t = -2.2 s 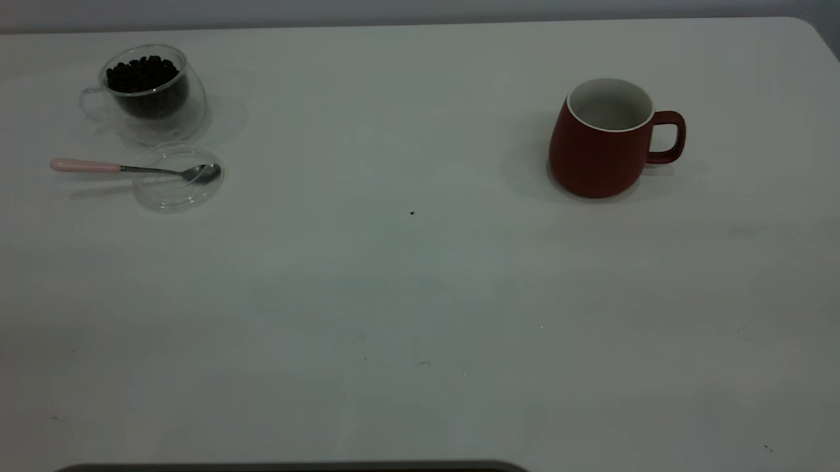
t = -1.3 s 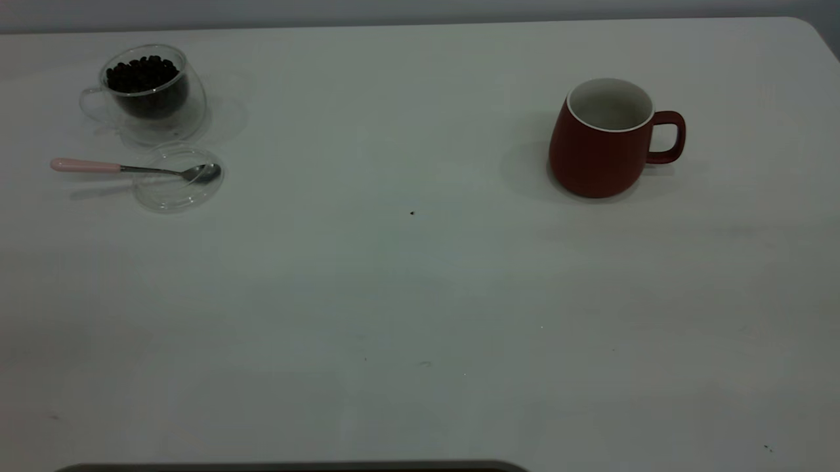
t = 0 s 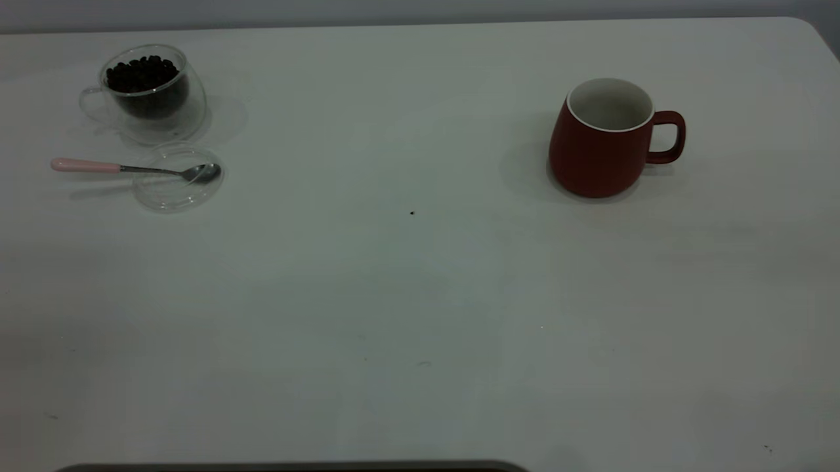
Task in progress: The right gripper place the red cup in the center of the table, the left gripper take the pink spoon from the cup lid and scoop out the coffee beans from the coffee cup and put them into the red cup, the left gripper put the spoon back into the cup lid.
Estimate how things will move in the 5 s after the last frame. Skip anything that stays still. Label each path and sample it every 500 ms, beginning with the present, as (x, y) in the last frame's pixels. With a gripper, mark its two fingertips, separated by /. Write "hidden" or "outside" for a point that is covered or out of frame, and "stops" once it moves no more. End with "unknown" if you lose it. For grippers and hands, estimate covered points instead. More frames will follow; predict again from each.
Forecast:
red cup: (610, 138) (610, 138) (610, 138) (610, 138) (596, 135) (506, 134) (443, 137) (407, 140) stops
robot's right gripper: outside outside (739, 65)/(766, 26) (715, 152)/(719, 109) (657, 164)/(664, 122) (554, 155)/(559, 110) (444, 159)/(451, 114) (486, 48)/(527, 38) outside outside outside

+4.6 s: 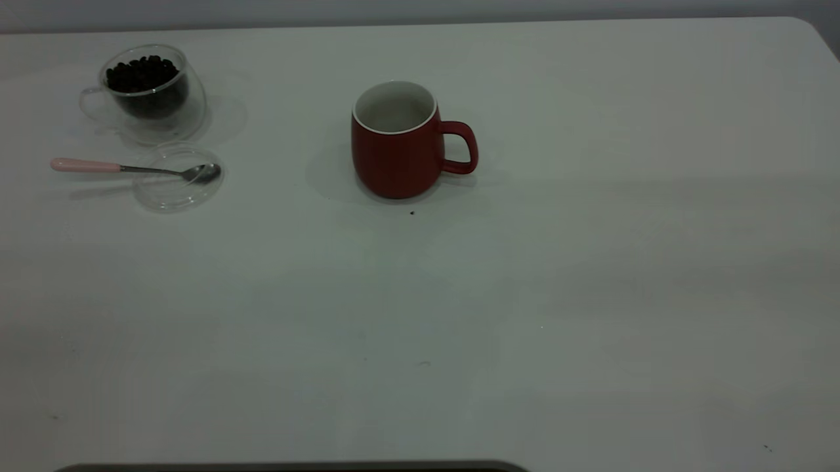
robot's left gripper: outside outside outside outside outside outside outside outside outside/(29, 152) (51, 183)/(74, 152) (87, 206)/(107, 176)

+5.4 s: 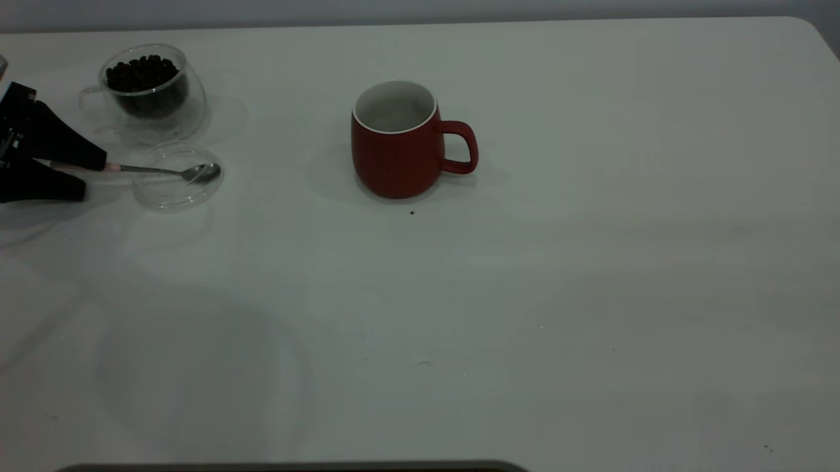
pink-handled spoon: (136, 169) (141, 167) (145, 165) (129, 139) (91, 72) (64, 33) (49, 54) (72, 77) (74, 78) (65, 70) (55, 62)
robot's left gripper: (95, 207)/(115, 178) (109, 188)/(119, 168) (112, 186)/(120, 168) (94, 174)/(97, 167) (45, 68)/(48, 61) (0, 40)/(3, 32) (18, 73)/(21, 65) (40, 93)/(42, 85) (43, 95)/(46, 87) (38, 82)/(39, 73) (20, 81)/(21, 71)

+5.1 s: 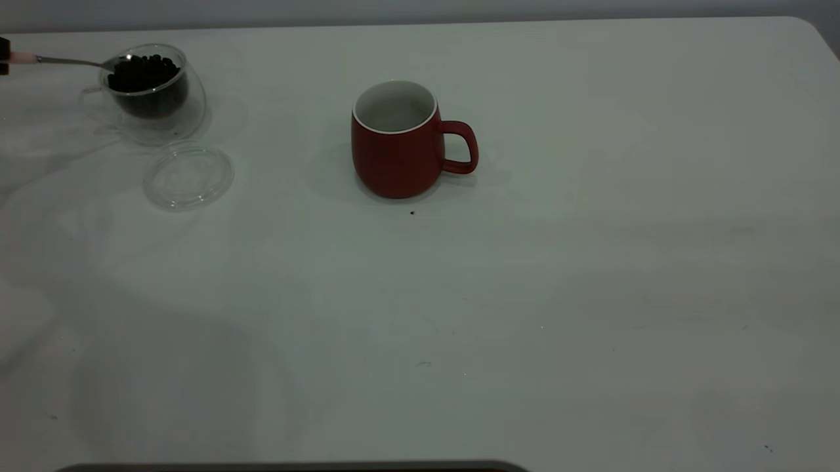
pink-handled spoon: (54, 60) (104, 46) (153, 32) (214, 47) (278, 70) (329, 88) (330, 87) hidden (105, 12) (112, 98) (125, 145)
robot's left gripper: (17, 79)/(18, 70) (14, 65)/(14, 56) (103, 49)/(104, 39) (227, 52)/(229, 42) (275, 67)/(278, 58) (299, 99)/(301, 92) (300, 96)/(300, 96) (270, 26)/(271, 23) outside (58, 122)/(59, 114) (94, 167)/(96, 160)

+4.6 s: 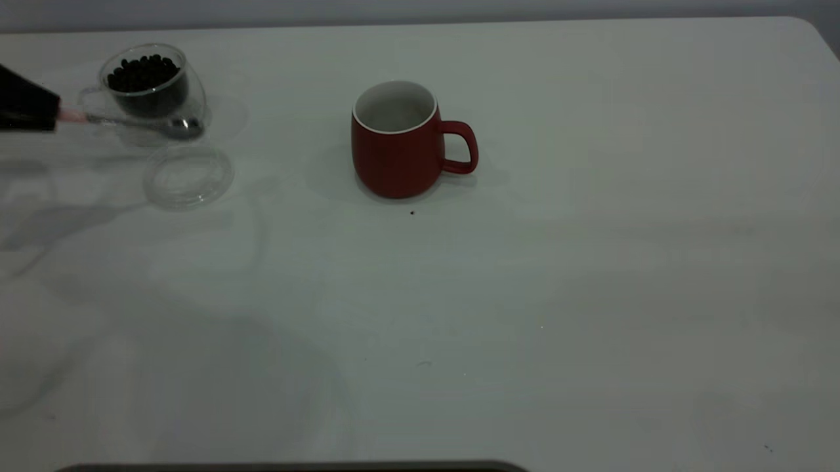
pink-handled spoon: (114, 121) (127, 150) (129, 163) (136, 174) (141, 178) (145, 177) stops
robot's left gripper: (69, 140)/(69, 133) (93, 169)/(95, 163) (99, 187)/(101, 180) (106, 203)/(111, 188) (103, 203)/(112, 175) (77, 174)/(83, 144) outside outside outside outside outside

